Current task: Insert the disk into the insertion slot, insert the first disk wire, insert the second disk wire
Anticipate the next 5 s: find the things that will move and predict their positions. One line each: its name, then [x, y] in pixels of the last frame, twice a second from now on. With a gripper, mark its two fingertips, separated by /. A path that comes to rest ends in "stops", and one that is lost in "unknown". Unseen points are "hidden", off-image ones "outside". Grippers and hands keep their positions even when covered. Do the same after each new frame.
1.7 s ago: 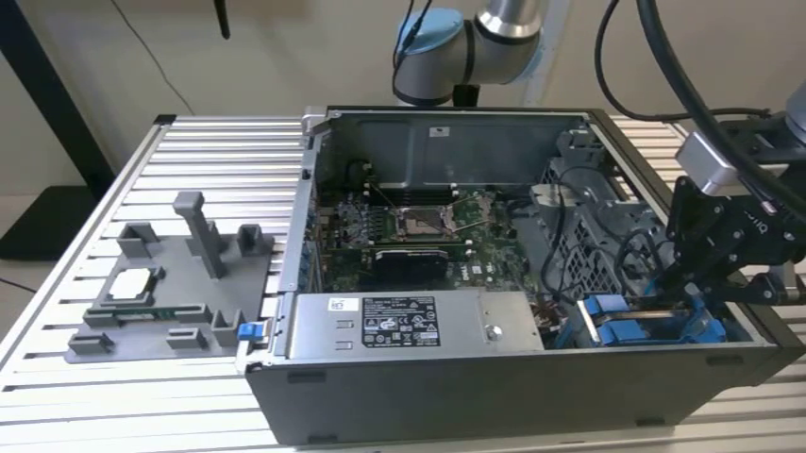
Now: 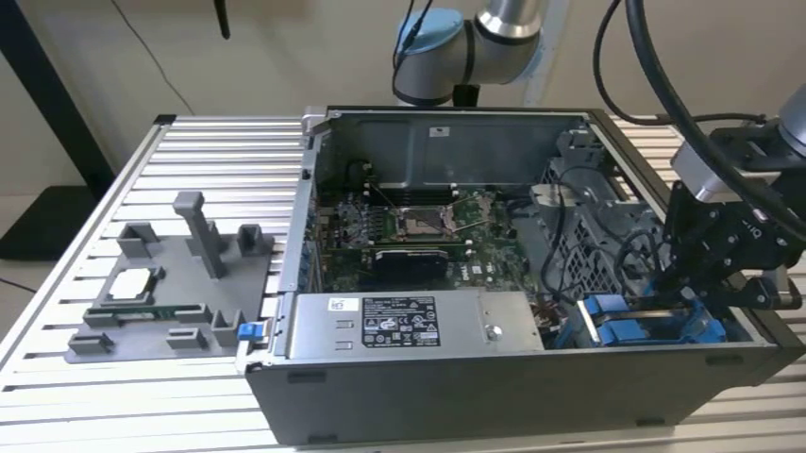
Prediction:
gripper: [658, 275]/[678, 309] [651, 250]/[696, 328] [659, 239]/[708, 317] [670, 223]/[722, 303] [672, 219]/[726, 299] [672, 220]/[726, 299] [672, 220]/[726, 299] [672, 219]/[726, 298] [679, 215]/[733, 293] [687, 211]/[741, 287] [693, 209]/[748, 284]

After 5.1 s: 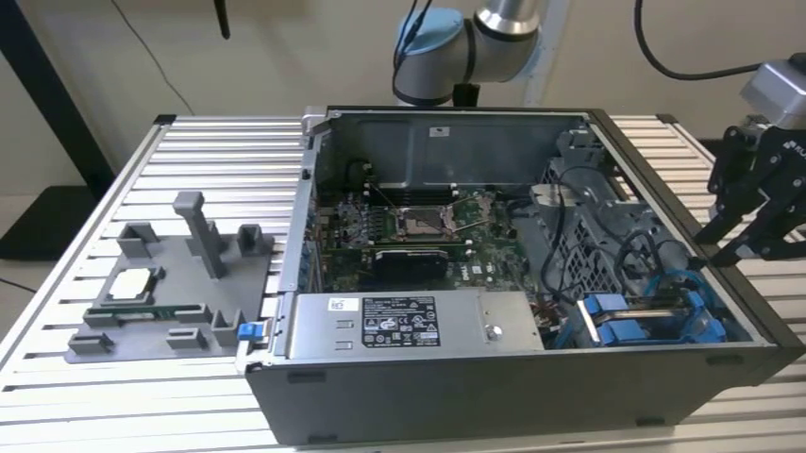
gripper: [695, 209]/[750, 283] [700, 208]/[756, 283] [696, 210]/[752, 284] [690, 212]/[743, 286] [689, 216]/[742, 290] [688, 219]/[740, 293] [700, 262]/[700, 262] stops

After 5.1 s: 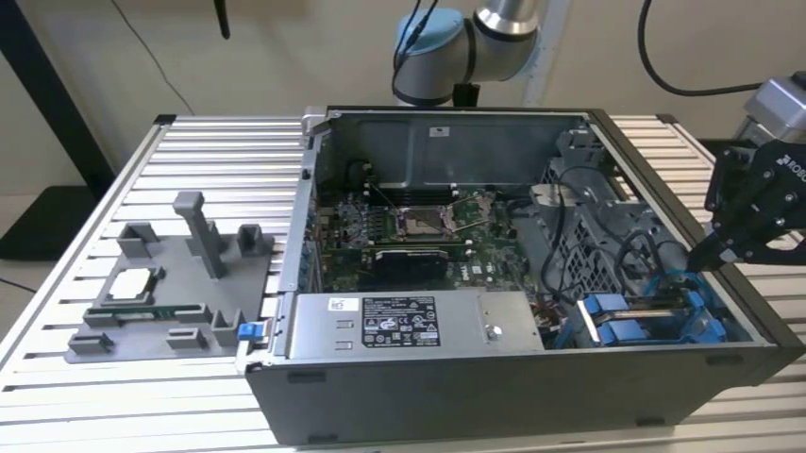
black disk power cable: [650, 257] [650, 255] [651, 252] [649, 250] [646, 249] [640, 251] [636, 253] [635, 256] [634, 258] stops
gripper: [699, 262]/[699, 262] [700, 259]/[700, 259] [699, 253]/[699, 253] [693, 248]/[693, 248] [683, 245]/[683, 245] [669, 244]/[669, 244] [653, 245]/[653, 245] [640, 247]/[640, 247] [637, 253]/[637, 253] [638, 260]/[638, 260] [643, 264]/[643, 264]

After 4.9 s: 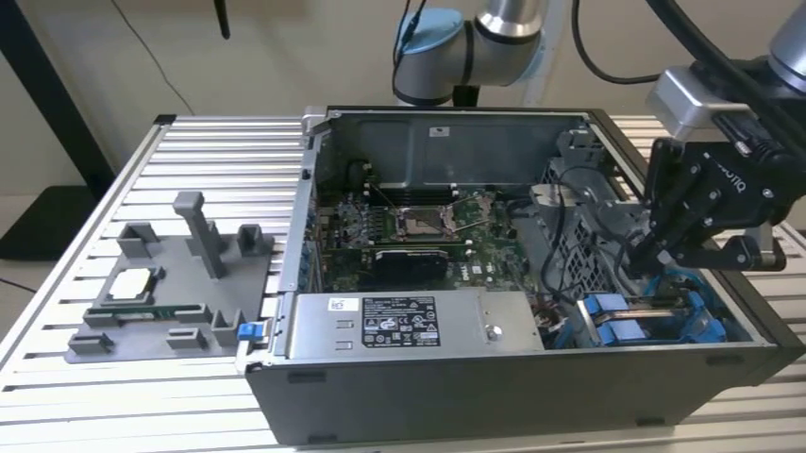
gripper: [642, 263]/[642, 263] [647, 268]/[647, 268] [651, 273]/[651, 273] [654, 280]/[654, 280] stops

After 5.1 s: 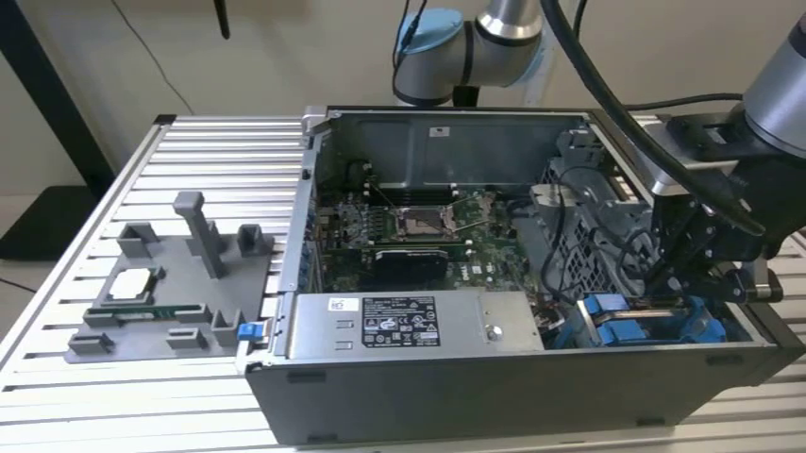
gripper: [656, 286]/[656, 286] [656, 287]/[656, 287] [656, 288]/[656, 288] [654, 289]/[654, 289] [653, 289]/[653, 289] [651, 290]/[651, 290] [649, 293]/[649, 293] [636, 249]/[676, 329] [645, 236]/[688, 316] [655, 221]/[701, 302] [662, 208]/[712, 290]

